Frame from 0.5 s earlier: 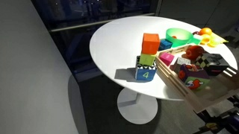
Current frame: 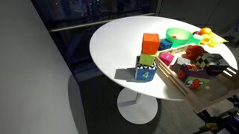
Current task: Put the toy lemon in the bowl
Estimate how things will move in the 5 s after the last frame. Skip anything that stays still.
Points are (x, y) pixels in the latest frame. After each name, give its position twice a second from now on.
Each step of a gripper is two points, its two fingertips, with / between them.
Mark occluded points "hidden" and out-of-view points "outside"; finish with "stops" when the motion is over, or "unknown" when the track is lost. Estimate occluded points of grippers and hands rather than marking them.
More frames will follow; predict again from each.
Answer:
gripper: outside outside outside outside outside/(237, 17) outside/(234, 20) outside/(233, 20) (237, 22)/(229, 27) (233, 28)/(226, 33) (229, 32)/(222, 37) (223, 34)/(217, 40)

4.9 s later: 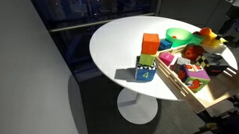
yellow toy lemon: (214, 42) (214, 42) (215, 42) (215, 41) (216, 38) (216, 34) (208, 29) (201, 24) (190, 29) (181, 40) (181, 41)
gripper: (223, 34)/(217, 39) (221, 36)/(216, 41) (220, 38)/(214, 43) (218, 40)/(214, 44) (218, 38)/(214, 42) (220, 31)/(215, 35) (215, 24)/(210, 27) (206, 21)/(200, 24) (196, 23)/(190, 26) (198, 24)/(189, 29) (210, 27)/(199, 32)

